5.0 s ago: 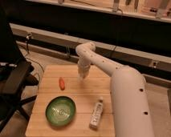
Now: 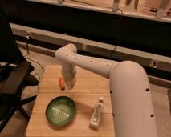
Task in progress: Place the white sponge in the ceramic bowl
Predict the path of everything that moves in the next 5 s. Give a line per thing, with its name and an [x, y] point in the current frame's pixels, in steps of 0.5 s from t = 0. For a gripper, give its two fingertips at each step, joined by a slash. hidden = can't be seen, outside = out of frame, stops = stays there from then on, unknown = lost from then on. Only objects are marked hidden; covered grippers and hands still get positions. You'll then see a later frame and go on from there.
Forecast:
white sponge: [69, 86] [68, 87] [67, 88] [66, 89] [65, 90] [65, 91] [64, 92] [63, 93] [62, 94] [61, 95] [61, 96]
robot's right gripper: [73, 88]/[69, 86] [73, 89]/[68, 87] [72, 91]/[67, 89] [71, 93]/[67, 91] [70, 94]/[65, 93] [69, 95]/[64, 93] [68, 95]/[63, 94] [67, 96]/[62, 95] [66, 96]/[61, 95] stops

